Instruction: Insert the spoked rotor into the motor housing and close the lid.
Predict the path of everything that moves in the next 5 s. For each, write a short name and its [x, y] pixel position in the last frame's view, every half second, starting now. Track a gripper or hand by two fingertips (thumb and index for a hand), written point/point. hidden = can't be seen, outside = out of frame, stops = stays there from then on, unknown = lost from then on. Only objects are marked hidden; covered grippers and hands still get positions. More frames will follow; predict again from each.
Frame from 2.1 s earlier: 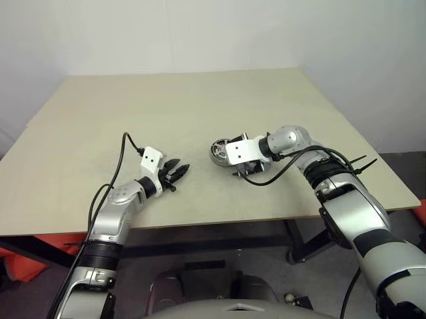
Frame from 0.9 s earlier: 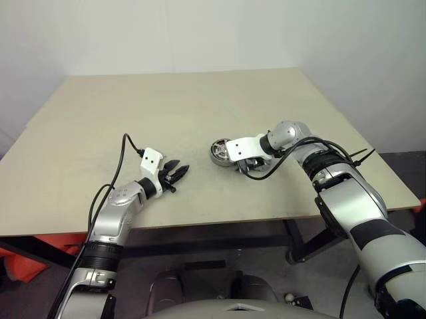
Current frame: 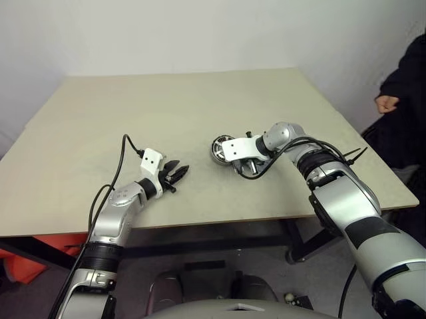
round metal motor housing with spoked rotor: [224, 150] [218, 154] [212, 158] [211, 161] [212, 161] [211, 159] [195, 150] stops
gray round motor lid: [252, 163] [248, 159] [242, 158] [241, 159] [242, 155] [236, 151] [216, 137] [206, 132] stops
left gripper: [180, 160]/[189, 165] [180, 161]/[189, 165] [179, 161]/[189, 166] [178, 162]/[188, 167] [179, 162]/[189, 166] [180, 160]/[190, 165] [180, 160]/[190, 165] [178, 160]/[188, 165] [172, 154]/[181, 159] [170, 143]/[180, 147] [174, 143]/[182, 149]
right gripper: [235, 161]/[232, 154] [230, 161]/[228, 156] [227, 167]/[222, 155] [227, 171]/[220, 149] [226, 162]/[221, 133] [229, 168]/[227, 138] [227, 166]/[226, 137] [226, 167]/[224, 138] [221, 166]/[222, 138] [207, 157]/[218, 135] [211, 149]/[226, 130]
human hand: [395, 108]/[386, 112] [383, 104]/[371, 108] [358, 107]/[350, 111] [300, 113]/[297, 118] [207, 143]/[200, 148] [211, 150]/[197, 153] [196, 143]/[178, 148] [219, 127]/[206, 126] [383, 119]/[373, 122] [406, 120]/[402, 122] [410, 115]/[406, 116]

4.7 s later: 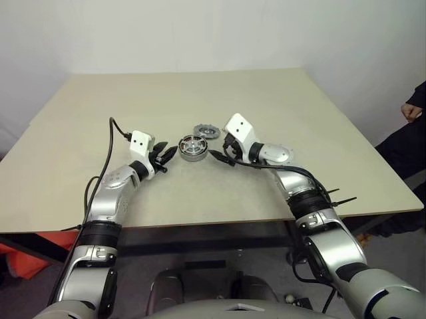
left gripper: [168, 142]/[178, 146] [177, 144]/[184, 150] [188, 143]/[191, 152] [196, 139]/[196, 154] [198, 137]/[197, 155] [198, 136]/[196, 156] [198, 134]/[196, 156] [196, 131]/[193, 153] [193, 130]/[190, 149] [196, 132]/[194, 152] [200, 135]/[197, 156]
right gripper: [208, 150]/[222, 131] [212, 149]/[228, 130] [218, 144]/[235, 126] [222, 141]/[239, 124] [223, 140]/[241, 124] [225, 139]/[242, 123] stops
human hand: [413, 120]/[409, 122] [408, 112]/[404, 113] [406, 111]/[402, 111] [406, 112]/[402, 112] [406, 113]/[402, 113] [407, 113]/[403, 113] [408, 114]/[404, 113] [408, 114]/[404, 113] [409, 114]/[405, 113] [411, 114]/[407, 113] [413, 114]/[408, 113]

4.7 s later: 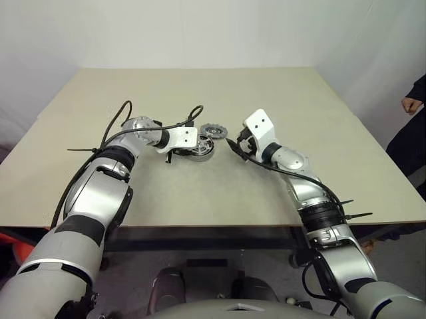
round metal motor housing with spoked rotor: [200, 148] [200, 148] [200, 148] [200, 148] [200, 148] [201, 148] [198, 148] [200, 149] [205, 154] [208, 158] [208, 159]
gray round motor lid: [214, 131] [214, 131] [214, 131] [214, 132] [214, 133] [216, 133] [220, 137] [226, 142] [232, 150] [237, 156] [238, 156]
left gripper: [199, 134]/[198, 155] [200, 135]/[196, 157] [201, 135]/[194, 160] [201, 137]/[193, 160] [201, 141]/[194, 156] [197, 145]/[193, 153] [190, 146]/[187, 152] [191, 147]/[188, 153] [196, 152]/[193, 158] [198, 156]/[195, 161] [200, 144]/[194, 157]
right gripper: [225, 138]/[244, 124] [226, 137]/[244, 124] [227, 137]/[244, 124] [227, 137]/[244, 125] [226, 136]/[244, 124] [235, 128]/[254, 117] [241, 124]/[259, 113] [243, 125]/[261, 114] [245, 128]/[263, 116] stops

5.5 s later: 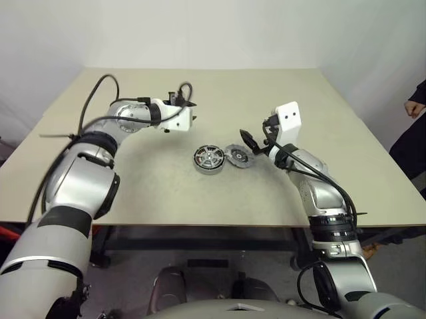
gray round motor lid: [240, 156] [239, 156] [238, 156] [234, 155] [232, 151] [228, 138] [201, 154] stops
left gripper: [197, 104]/[197, 117] [188, 122]/[196, 128] [185, 137]/[194, 140] [183, 140]/[192, 143] [180, 152]/[188, 156] [177, 158]/[186, 162] [172, 158]/[180, 163] [170, 158]/[178, 163] [170, 158]/[178, 163] [168, 159]/[177, 163] [165, 158]/[174, 161]
right gripper: [240, 129]/[264, 122] [246, 142]/[252, 148] [238, 154]/[245, 161] [226, 151]/[233, 159] [226, 141]/[230, 156] [216, 126]/[222, 144] [199, 128]/[210, 146] [195, 139]/[214, 130] [190, 152]/[209, 142] [192, 152]/[207, 143] [195, 150]/[208, 141]
human hand: [415, 117]/[410, 116] [415, 117]/[410, 116] [413, 117]/[408, 116] [405, 114]/[401, 112] [405, 114]/[400, 112] [403, 113]/[399, 112] [401, 112]/[396, 110] stops

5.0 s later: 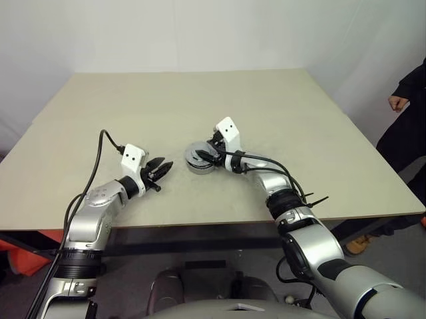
gray round motor lid: [200, 154] [200, 155] [200, 155] [200, 155] [201, 156] [201, 157] [202, 158] [202, 158] [204, 159] stops
left gripper: [165, 158]/[174, 161] [164, 158]/[173, 162] [164, 159]/[172, 163] [164, 159]/[172, 163] [164, 159]/[172, 163] [164, 159]/[172, 163] [164, 159]/[172, 163] [164, 159]/[173, 164] [167, 159]/[176, 163] [179, 156]/[185, 159] [192, 154]/[193, 156]
right gripper: [195, 150]/[208, 141] [187, 157]/[204, 143] [186, 158]/[204, 143] [186, 158]/[204, 143] [191, 157]/[205, 144] [192, 159]/[206, 146] [193, 160]/[205, 146] [194, 160]/[206, 146] [195, 162]/[207, 148] stops

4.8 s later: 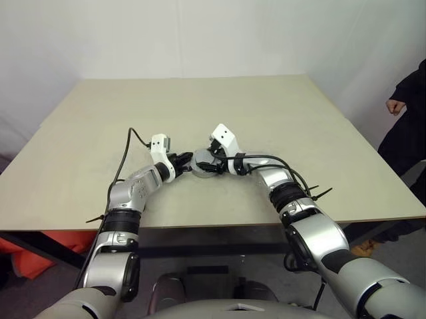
round metal motor housing with spoked rotor: [206, 163] [206, 164] [205, 164] [205, 164] [205, 165] [203, 165] [201, 164] [199, 163] [198, 161] [196, 160] [202, 144]
gray round motor lid: [206, 161] [206, 161] [205, 161] [205, 161] [205, 161] [203, 161] [201, 161] [199, 159] [198, 158] [196, 157] [202, 140]
left gripper: [191, 152]/[194, 154] [193, 156]/[192, 159] [193, 158]/[191, 161] [194, 158]/[191, 162] [195, 158]/[192, 163] [193, 157]/[190, 163] [190, 157]/[187, 162] [186, 156]/[185, 162] [185, 156]/[184, 161] [176, 148]/[174, 154] [162, 144]/[161, 151]
right gripper: [196, 163]/[208, 149] [197, 165]/[210, 149] [199, 167]/[212, 150] [207, 164]/[216, 156] [215, 160]/[220, 161] [210, 157]/[217, 165] [198, 155]/[210, 167] [195, 153]/[206, 166] [196, 152]/[206, 165] [198, 150]/[206, 163] [204, 133]/[209, 147]
human hand: [396, 115]/[392, 114] [396, 115]/[392, 114] [397, 114]/[393, 112] [400, 113]/[395, 112] [402, 113]/[397, 111] [400, 111]/[395, 110] [397, 110]/[392, 109] [397, 110]/[392, 109] [397, 110]/[392, 109] [399, 112]/[395, 110] [405, 112]/[400, 110]

